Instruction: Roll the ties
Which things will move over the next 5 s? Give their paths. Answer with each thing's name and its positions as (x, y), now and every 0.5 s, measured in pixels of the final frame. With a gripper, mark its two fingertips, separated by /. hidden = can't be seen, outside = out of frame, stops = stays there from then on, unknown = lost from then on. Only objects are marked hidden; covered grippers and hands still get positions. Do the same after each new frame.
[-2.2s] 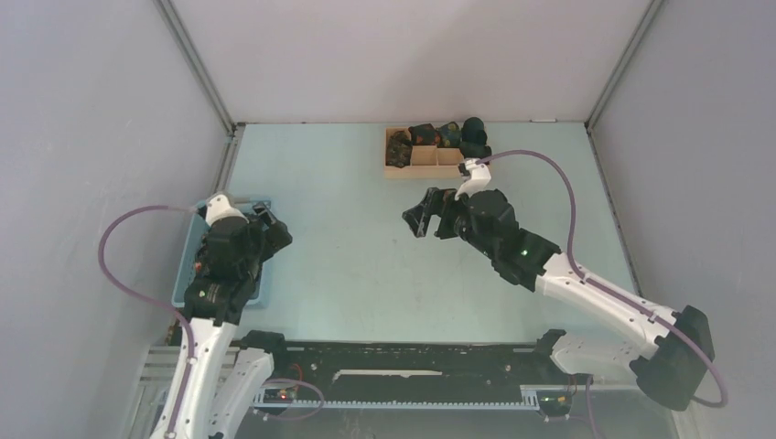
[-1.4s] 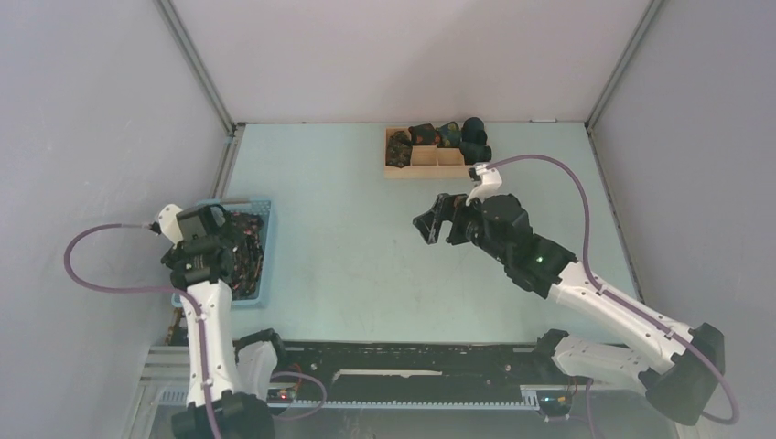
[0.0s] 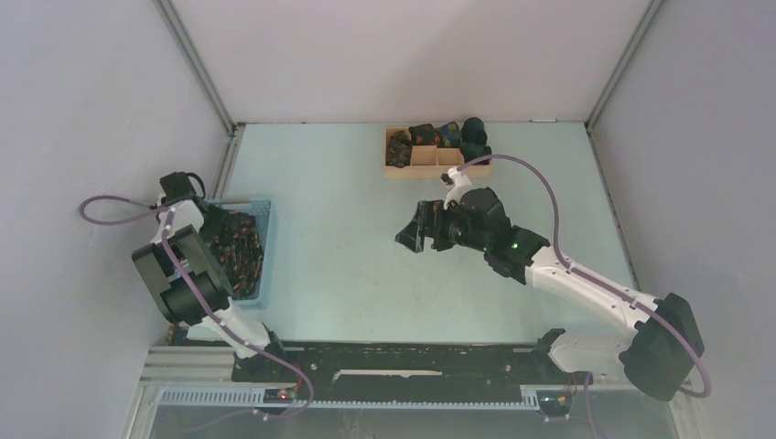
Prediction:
dark floral tie: (239, 249) (239, 249) (240, 246) (264, 222) (336, 229) (376, 269) (376, 269) (378, 269) (392, 265) (407, 261) (420, 257)
robot's left gripper: (214, 241)/(224, 226) (220, 226)/(220, 226) (231, 180)/(231, 180) (311, 141)/(311, 141) (381, 124)/(381, 124) (401, 219)/(401, 219) (402, 222)/(403, 222) (395, 229)/(395, 229) (389, 233)/(389, 233) (398, 231)/(423, 242) (348, 245)/(374, 243)
robot's right gripper: (397, 237)/(423, 232) (396, 239)/(421, 234) (403, 231)/(428, 225) (420, 222)/(447, 218) (458, 210)/(489, 208) (454, 257)/(483, 257) (436, 295)/(468, 296) (429, 293)/(456, 291) (431, 289)/(431, 289) (484, 261)/(484, 261) (496, 254)/(496, 254)

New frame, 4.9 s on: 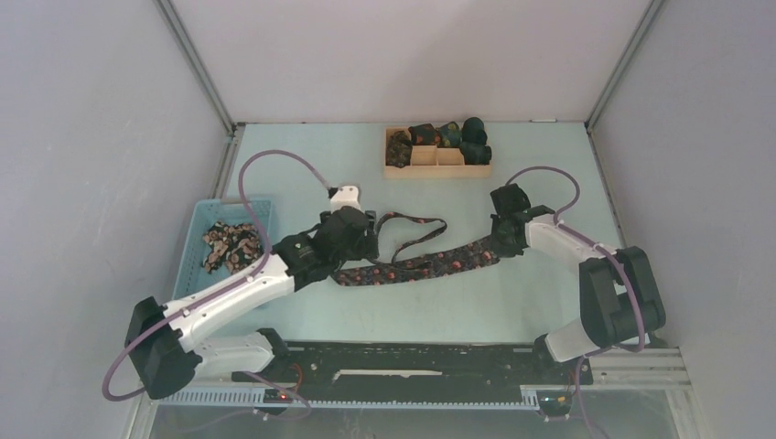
dark floral tie: (420, 257) (420, 257) (420, 257) (434, 245) (445, 239) (449, 238) (449, 238) (449, 238) (449, 238) (449, 238) (454, 234)
robot's left gripper: (350, 240)/(376, 240) (359, 263)/(383, 255) (378, 260)/(383, 258) (350, 259)/(350, 259) (343, 270)/(343, 270) (330, 285)/(353, 275) (342, 262)/(366, 254) (349, 279)/(369, 273) (351, 280)/(368, 274) stops
robot's right gripper: (497, 255)/(497, 255) (493, 253)/(493, 253) (494, 255)/(494, 255) (509, 235)/(509, 235) (517, 232)/(517, 232) (524, 218)/(532, 223) (476, 194)/(501, 197) (388, 216)/(406, 200) (383, 222)/(395, 204) (393, 215)/(393, 215) (468, 137)/(468, 137)

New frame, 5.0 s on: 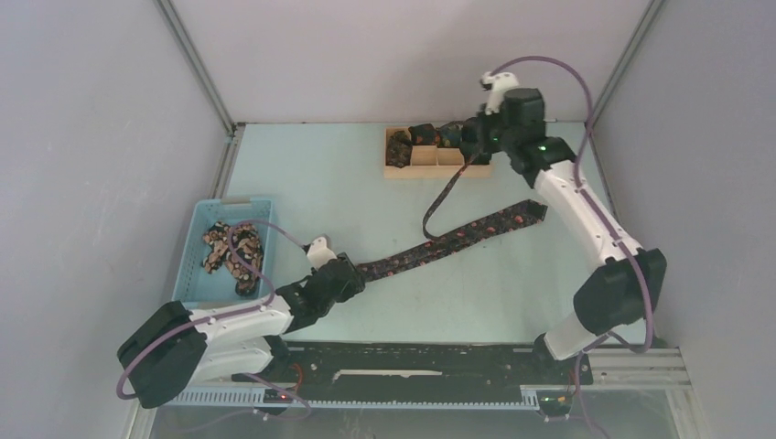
robot's left gripper: (350, 281)/(363, 275) (345, 284)/(357, 278) (335, 282)/(347, 277) (382, 247)/(398, 246) (399, 256)/(418, 256) (402, 257)/(413, 257) (401, 257)/(409, 257) (397, 259)/(407, 259) (390, 262)/(399, 261) (370, 269)/(370, 269) (333, 283)/(334, 283)
robot's right gripper: (478, 135)/(478, 135) (548, 143)/(548, 143) (574, 165)/(586, 172) (538, 157)/(552, 163) (503, 208)/(515, 213) (489, 215)/(501, 219) (479, 225)/(486, 227) (483, 228)/(488, 229) (484, 228)/(489, 229) (486, 228)/(490, 229) (491, 227)/(494, 228)

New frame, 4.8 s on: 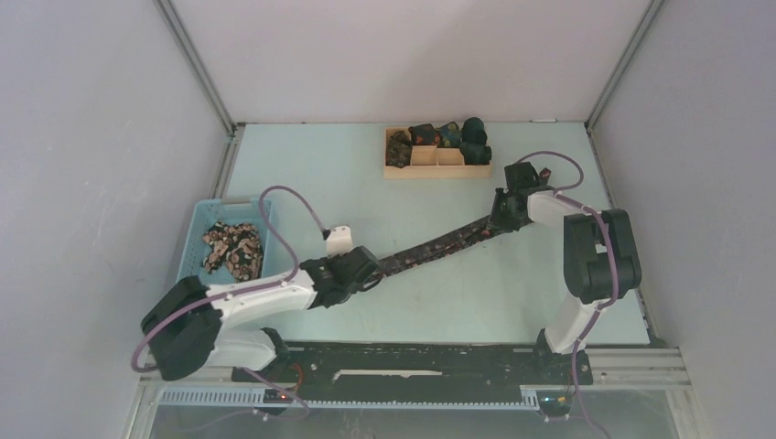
robot's left gripper: (348, 277)/(348, 277) (309, 292)/(322, 286) (337, 259)/(362, 252) (376, 266)/(401, 264) (378, 267)/(392, 266) (364, 275)/(376, 273) (353, 282)/(364, 281) (347, 286)/(364, 284) (352, 278)/(376, 276) (345, 285)/(369, 284) (346, 285)/(368, 284)
robot's right gripper: (489, 227)/(493, 229) (492, 227)/(495, 228) (492, 227)/(495, 228) (494, 227)/(496, 228) (494, 227)/(496, 228) (495, 227)/(496, 228) (497, 228)/(498, 228) (495, 226)/(501, 229) (490, 216)/(510, 225) (497, 223)/(500, 224) (501, 225)/(501, 225)

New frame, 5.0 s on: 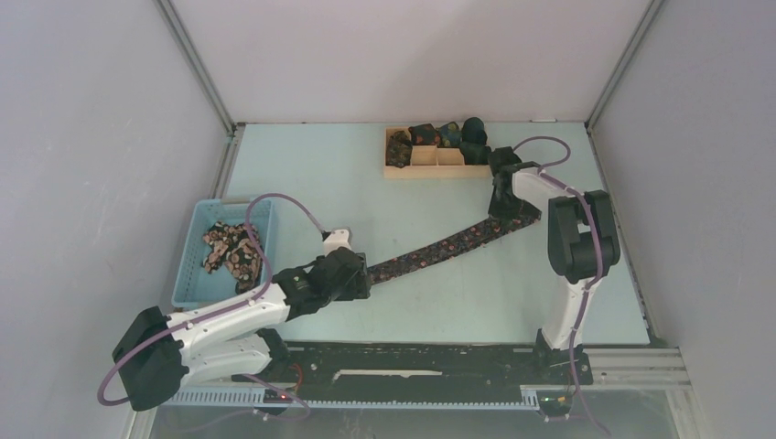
dark floral tie: (441, 251) (441, 251) (441, 251) (445, 250) (457, 238) (471, 229) stops
robot's right gripper: (501, 225)/(502, 225) (495, 229)/(513, 236) (499, 235)/(500, 235) (509, 230)/(509, 230) (530, 195)/(530, 195) (536, 183)/(545, 188) (496, 201)/(506, 204) (457, 241)/(465, 241) (430, 252)/(434, 252) (426, 266)/(429, 266) (420, 261)/(422, 261)

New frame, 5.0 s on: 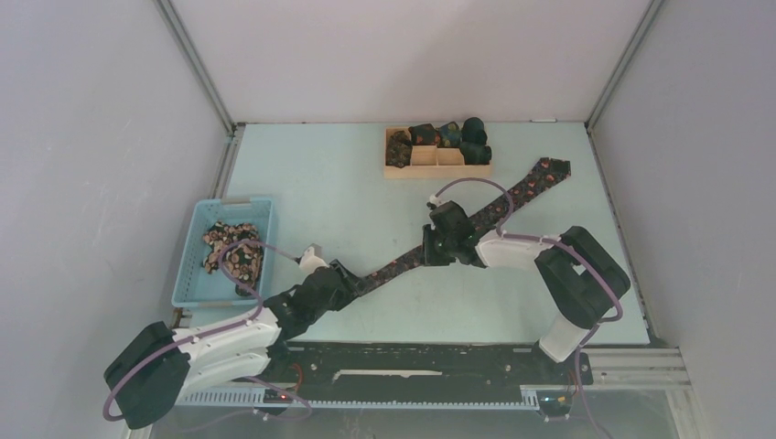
robot's left gripper: (355, 289)/(366, 281) (353, 288)/(361, 281) (355, 284)/(355, 284) (351, 285)/(351, 285) (349, 285)/(349, 285) (348, 285)/(348, 285) (349, 282)/(349, 282) (350, 279)/(350, 279) (351, 275)/(351, 275) (356, 272)/(356, 272) (358, 271)/(358, 271)
robot's right gripper: (420, 262)/(422, 262) (419, 260)/(422, 260) (410, 268)/(413, 268) (374, 272)/(377, 271) (366, 287)/(368, 287) (358, 278)/(360, 278) (360, 287)/(361, 286) (359, 285)/(360, 285) (354, 288)/(355, 287) (362, 285)/(363, 285) (363, 277)/(364, 276)

